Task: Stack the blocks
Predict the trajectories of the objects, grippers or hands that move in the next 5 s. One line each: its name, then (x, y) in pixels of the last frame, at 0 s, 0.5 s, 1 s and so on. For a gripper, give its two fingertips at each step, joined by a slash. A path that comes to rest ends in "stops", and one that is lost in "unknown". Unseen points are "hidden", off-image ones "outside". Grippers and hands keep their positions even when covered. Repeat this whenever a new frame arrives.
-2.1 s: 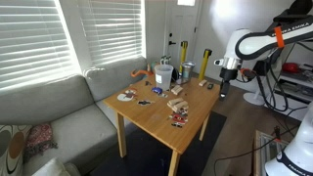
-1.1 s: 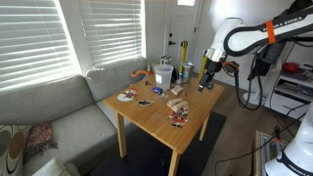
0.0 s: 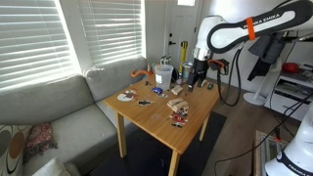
light wooden block: (180, 105) (180, 105) (180, 105) (180, 105) (180, 105) (180, 105) (180, 105) (180, 105) (180, 105) (181, 102) (182, 98)
gripper: (199, 87)/(191, 91) (196, 91)/(188, 96) (194, 96)/(185, 102) (191, 98)/(181, 103) (188, 99)/(178, 104) (187, 100)/(177, 106) (187, 102)/(176, 107) (187, 102)/(176, 108) (185, 103)/(176, 108) (185, 102)/(175, 107) (187, 97)/(176, 101)

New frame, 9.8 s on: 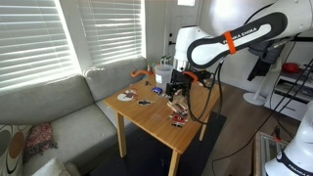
gripper: (183, 98)/(172, 101) (182, 97)/(171, 101) (182, 98)/(171, 101) (183, 97)/(170, 101) (183, 98)/(171, 102) (183, 99)/(171, 102) (183, 99)/(171, 103) (182, 99)/(171, 103) (181, 98)/(171, 102) (179, 94)/(173, 101) (176, 93)/(175, 102)

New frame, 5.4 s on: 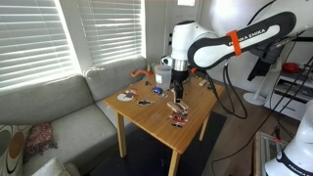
light wooden block: (177, 95) (175, 96) (173, 100) stops
light wooden block: (177, 98) (175, 99) (173, 103) stops
gripper: (176, 93)/(177, 102) (174, 93)/(178, 103) (171, 97)/(178, 107) (169, 98)/(177, 107) stops

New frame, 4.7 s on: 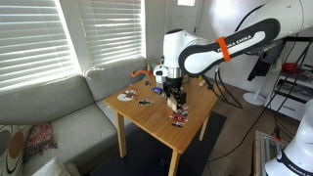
light wooden block: (182, 104) (182, 104) (182, 104) (182, 104) (182, 104) (182, 104) (182, 104) (182, 103) (184, 99) (187, 92) (185, 92)
gripper: (169, 101)/(178, 108) (170, 100)/(180, 109) (172, 96)/(182, 105) (174, 96)/(184, 105) (175, 98)/(185, 107) (175, 99)/(185, 108) (176, 100)/(186, 109) (177, 101)/(186, 109) (179, 96)/(188, 104) (183, 89)/(193, 97) (180, 89)/(190, 97)

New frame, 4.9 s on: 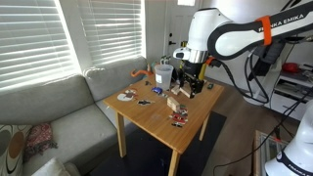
light wooden block: (186, 92) (181, 93) (177, 96) (174, 97) stops
gripper: (182, 89)/(191, 97) (177, 90)/(186, 98) (173, 93)/(182, 101) (170, 94)/(179, 102) (170, 96)/(178, 103) (170, 96)/(178, 103) (170, 96)/(178, 104) (170, 96)/(178, 104) (170, 96)/(179, 104) (170, 95)/(179, 103) (176, 87)/(181, 96)

